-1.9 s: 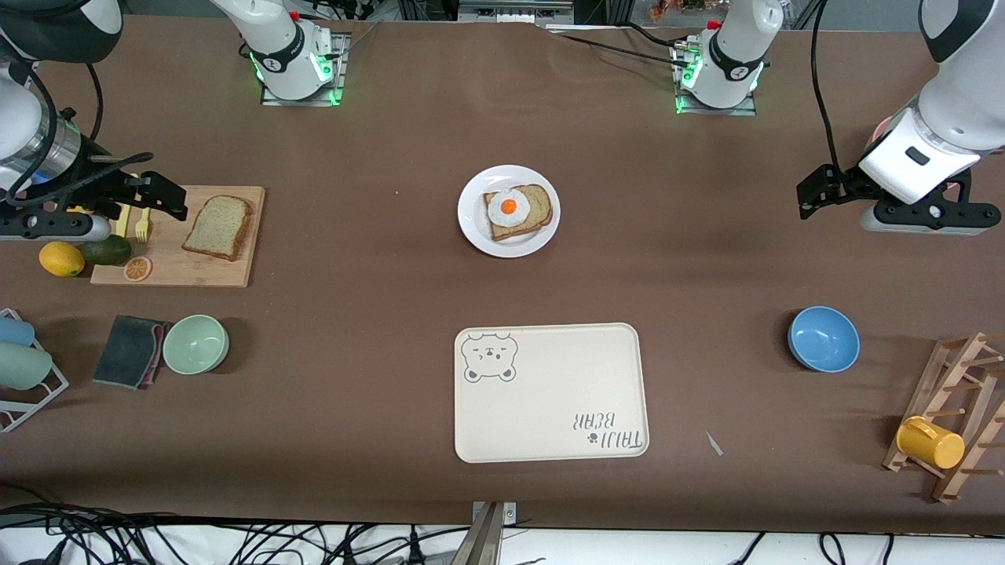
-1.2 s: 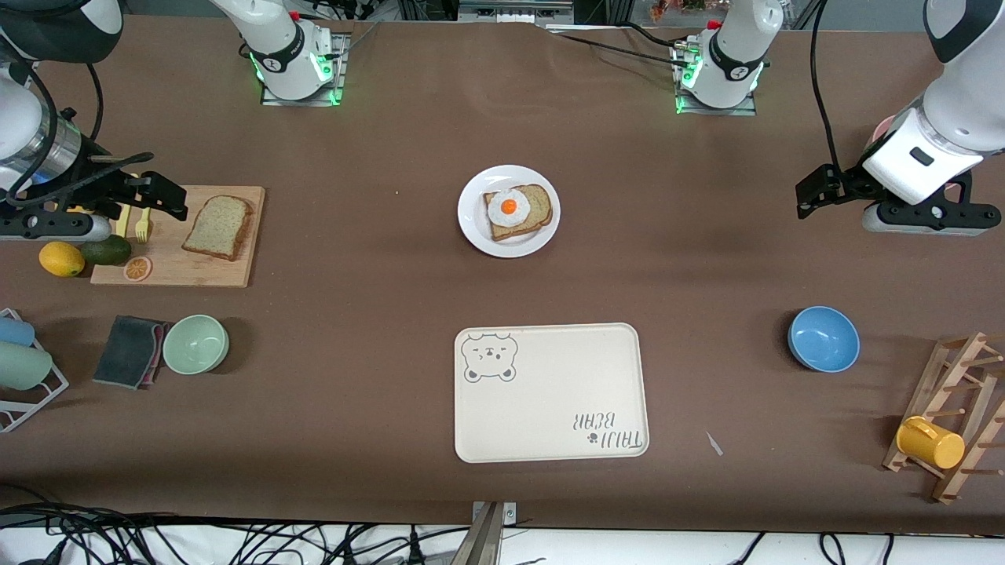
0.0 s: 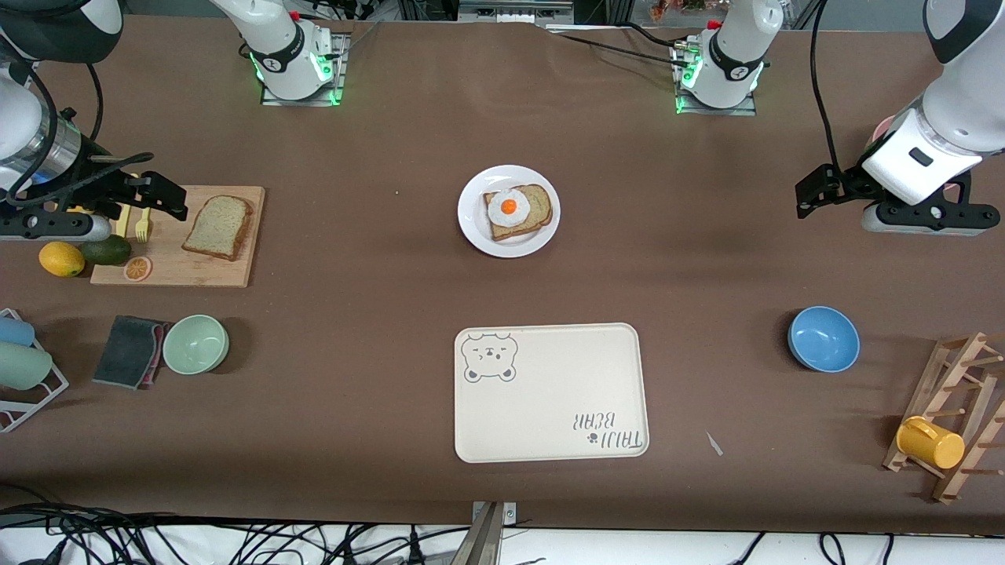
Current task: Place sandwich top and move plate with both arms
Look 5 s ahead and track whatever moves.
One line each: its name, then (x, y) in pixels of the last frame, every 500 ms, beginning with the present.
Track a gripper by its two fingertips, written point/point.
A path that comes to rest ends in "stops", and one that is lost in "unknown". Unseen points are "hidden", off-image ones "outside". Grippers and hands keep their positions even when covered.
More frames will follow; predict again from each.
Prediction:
plain bread slice: (218, 228) (218, 228) (218, 228) (218, 228) (218, 228) (218, 228) (218, 228) (218, 228) (218, 227) (216, 220) (254, 203)
robot's right gripper: (122, 214)/(182, 215) (122, 214)/(182, 215) (126, 216)/(186, 217) (173, 233)/(226, 234) (204, 228)/(247, 233) (215, 226)/(249, 232) (208, 230)/(239, 237) (208, 233)/(236, 240) (214, 239)/(238, 244) (218, 235)/(225, 236) (244, 219)/(249, 221)

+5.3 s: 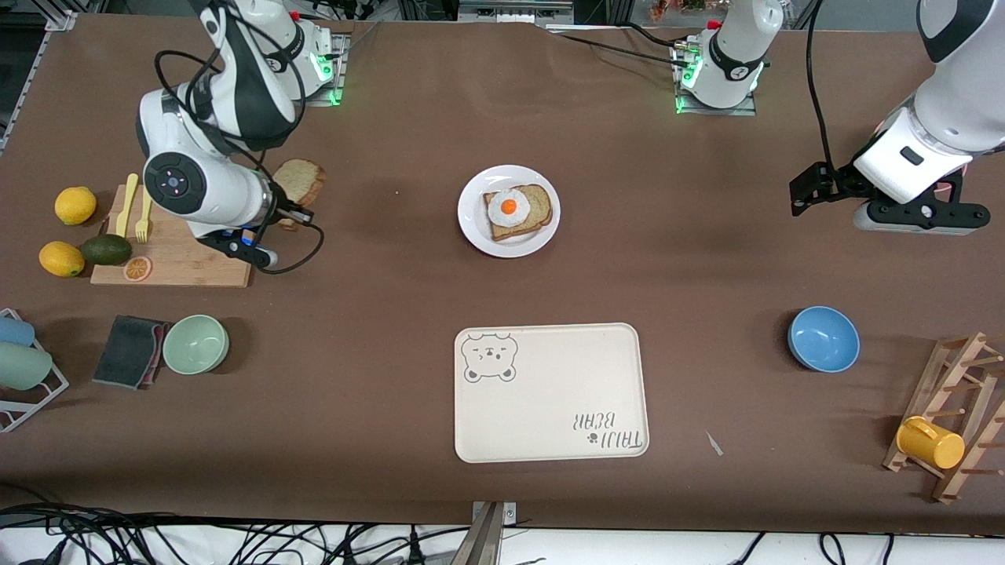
plain bread slice: (294, 190) (382, 190) (453, 205) (495, 206) (514, 200) (518, 198) (515, 199) (512, 202) stops
robot's left gripper: (795, 211)/(856, 214) (795, 211)/(856, 214) (795, 210)/(856, 214) (794, 208)/(856, 212) (794, 208)/(856, 212) (794, 208)/(856, 211) (794, 208)/(855, 211) (793, 208)/(854, 211) (774, 203)/(831, 209) (699, 202)/(744, 211) (621, 228)/(652, 245)
robot's right gripper: (292, 210)/(296, 211) (374, 213)/(378, 216) (443, 233)/(446, 237) (494, 226)/(496, 230) (503, 217)/(504, 221) (504, 218)/(505, 221) (502, 217)/(504, 223) (494, 214)/(504, 239) (473, 214)/(488, 254) (403, 232)/(426, 272) (310, 232)/(345, 263)

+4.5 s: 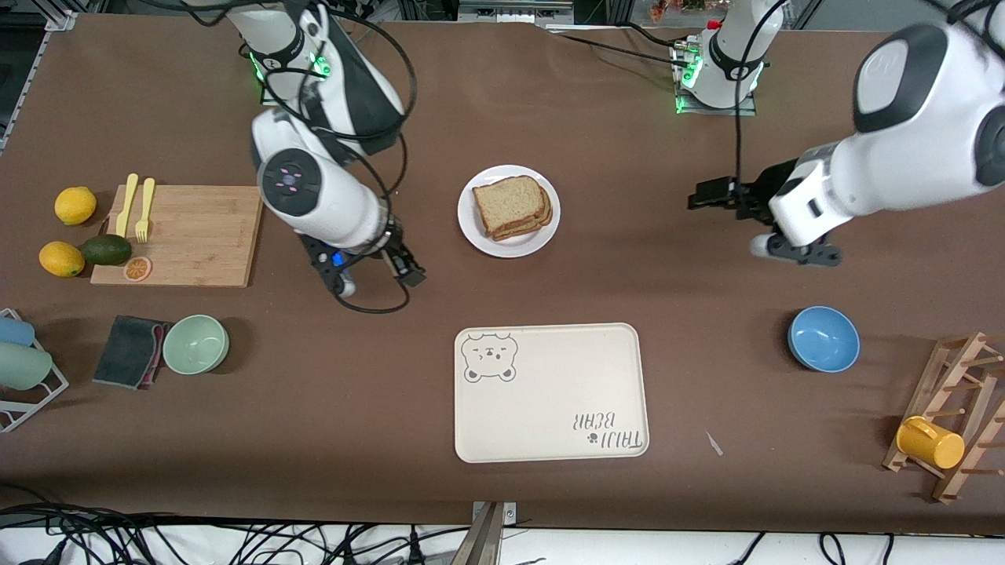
plain bread slice: (509, 204) (509, 204) (509, 204) (509, 204) (509, 204) (509, 204) (509, 204) (509, 206) (508, 214) (505, 237) (519, 287)
white round plate: (509, 210) (509, 210) (509, 210) (509, 210) (509, 210) (509, 210) (509, 210) (509, 211) (509, 219) (507, 240) (519, 289)
bread slice with fried egg: (518, 212) (518, 212) (518, 212) (518, 212) (518, 212) (518, 212) (518, 212) (518, 212) (518, 219) (515, 240) (527, 288)
robot's left gripper: (693, 203)/(737, 213) (615, 230)/(645, 247) (561, 249)/(586, 267) (539, 246)/(557, 265) (533, 239)/(548, 257) (527, 233)/(537, 250) (530, 239)/(534, 246) (531, 241)/(532, 243) (534, 246)/(534, 247) (537, 266)/(537, 267) (551, 309)/(552, 310)
robot's right gripper: (396, 232)/(419, 272) (302, 232)/(337, 262) (179, 223)/(222, 242) (134, 209)/(184, 217) (95, 187)/(155, 194) (77, 183)/(139, 191) (69, 185)/(131, 193) (76, 189)/(137, 196) (81, 186)/(142, 193) (101, 183)/(162, 188) (104, 184)/(165, 189)

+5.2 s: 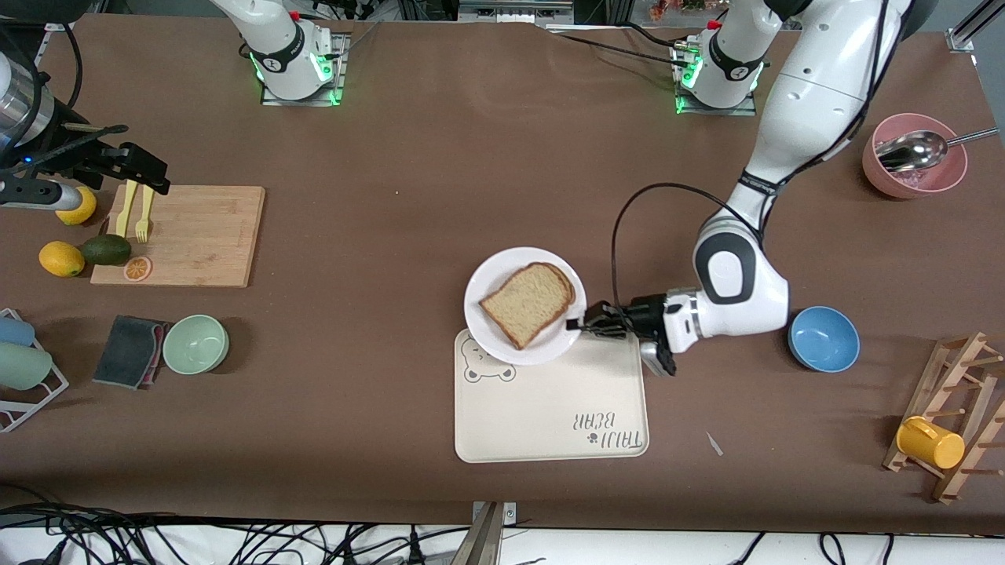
plain bread slice: (525, 304) (566, 361) (574, 381) stops
white round plate: (525, 306) (564, 363) (573, 383) stops
bread slice with fried egg: (532, 304) (569, 359) (576, 379) stops
robot's left gripper: (568, 328)/(569, 329) (610, 379)/(610, 379) (620, 399)/(621, 399) (619, 397)/(620, 397) (617, 396)/(621, 397) (620, 396)/(632, 401) (641, 393)/(658, 402) (665, 368)/(694, 382) (713, 318)/(756, 335) (746, 266)/(802, 279) (784, 219)/(848, 227)

